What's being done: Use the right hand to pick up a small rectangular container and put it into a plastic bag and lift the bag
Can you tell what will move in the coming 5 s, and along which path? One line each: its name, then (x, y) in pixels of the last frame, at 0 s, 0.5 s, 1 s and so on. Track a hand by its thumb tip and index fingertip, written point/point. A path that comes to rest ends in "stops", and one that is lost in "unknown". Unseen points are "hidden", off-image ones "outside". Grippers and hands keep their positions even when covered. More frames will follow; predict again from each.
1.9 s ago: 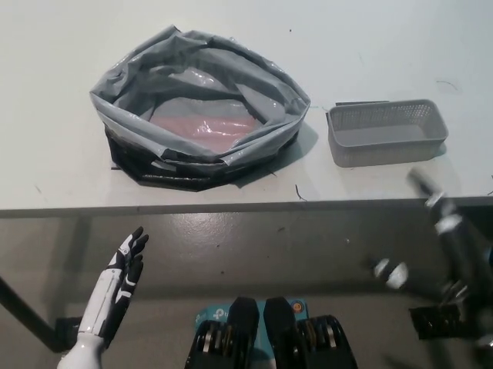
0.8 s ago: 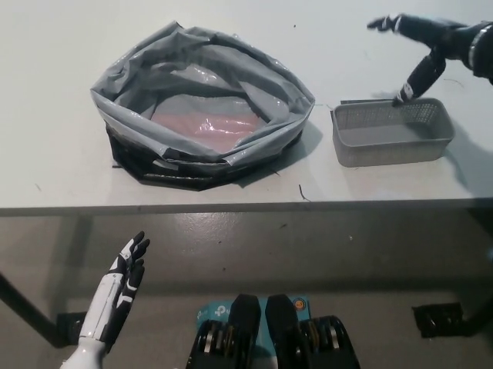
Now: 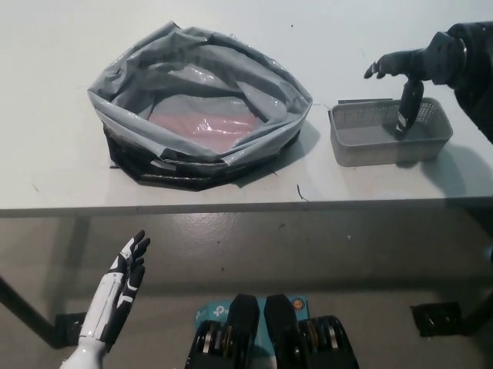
small gray rectangular basket: (389, 132) (389, 132) (389, 128) (392, 133) (392, 134) (393, 136) (399, 142) (390, 135) (377, 110) (355, 48) hidden
right robot hand: (399, 137)/(364, 77) (387, 158)/(357, 103) (386, 155)/(356, 101) (389, 151)/(358, 96) (390, 147)/(359, 91) (393, 158)/(367, 100) (400, 177)/(379, 112) (379, 161)/(380, 103) (361, 133)/(367, 70) (339, 75)/(356, 8) outside

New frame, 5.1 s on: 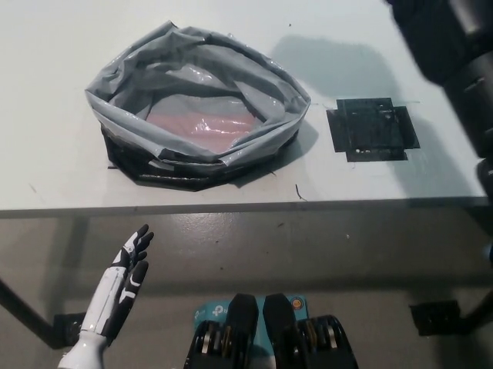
small gray rectangular basket: hidden (212, 1) (185, 34) (199, 81) (200, 105) (197, 123) stops
left robot hand: (146, 261)/(148, 224) (151, 261)/(154, 223) (154, 258)/(156, 220) (156, 256)/(158, 219) (159, 254)/(160, 216) (160, 253)/(163, 214) (160, 255)/(163, 216) (159, 260)/(162, 221) (158, 261)/(161, 222) (157, 264)/(160, 226) (159, 266)/(160, 228)
right robot hand: outside outside (166, 59)/(176, 0) (184, 110)/(193, 37) (189, 128)/(197, 57) (192, 127)/(193, 50) (188, 82)/(197, 11) (196, 19)/(235, 0) (219, 66)/(252, 5) (232, 103)/(258, 26) (241, 109)/(265, 36)

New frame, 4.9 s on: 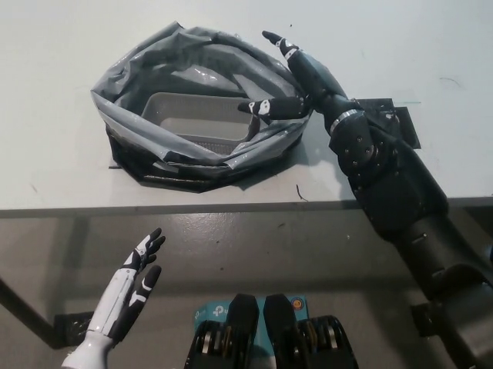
small gray rectangular basket: (197, 123) (197, 123) (198, 123) (200, 126) (198, 125) (206, 131) (212, 120) (213, 81) (204, 4) hidden (202, 43)
gray and black plastic bag: (201, 108) (201, 108) (199, 113) (201, 112) (194, 106) (200, 107) (203, 94) (203, 55) (200, 1) (158, 0) (181, 14)
left robot hand: (159, 266)/(160, 228) (159, 266)/(160, 228) (160, 270)/(161, 232) (163, 273)/(163, 234) (173, 270)/(165, 230) (176, 266)/(165, 226) (174, 265)/(165, 227) (174, 264)/(165, 228) (179, 261)/(166, 224) (187, 256)/(173, 216) (190, 257)/(173, 214)
right robot hand: (238, 107)/(263, 33) (251, 116)/(275, 47) (268, 122)/(289, 80) (273, 115)/(296, 81) (270, 80)/(275, 55) (273, 58)/(277, 32) (281, 35)/(282, 19) (285, 22)/(285, 12) outside outside outside

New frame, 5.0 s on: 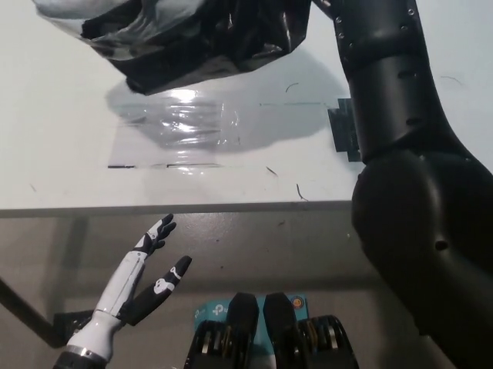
small gray rectangular basket: (202, 43) (196, 92) (189, 127) (185, 137) stops
gray and black plastic bag: (181, 14) (181, 51) (180, 84) (182, 98) (185, 97) stops
left robot hand: (190, 257)/(173, 214) (193, 257)/(176, 213) (197, 257)/(179, 212) (200, 258)/(182, 212) (201, 259)/(183, 213) (203, 258)/(186, 212) (202, 252)/(188, 208) (195, 238)/(188, 201) (196, 214)/(187, 180) (195, 202)/(184, 169) (196, 212)/(183, 172)
right robot hand: outside outside (223, 14)/(248, 16) (216, 38)/(251, 30) (238, 27)/(263, 5) outside (270, 40)/(316, 0) (311, 119)/(351, 19) (332, 204)/(381, 105) (348, 227)/(398, 150) (347, 232)/(395, 151)

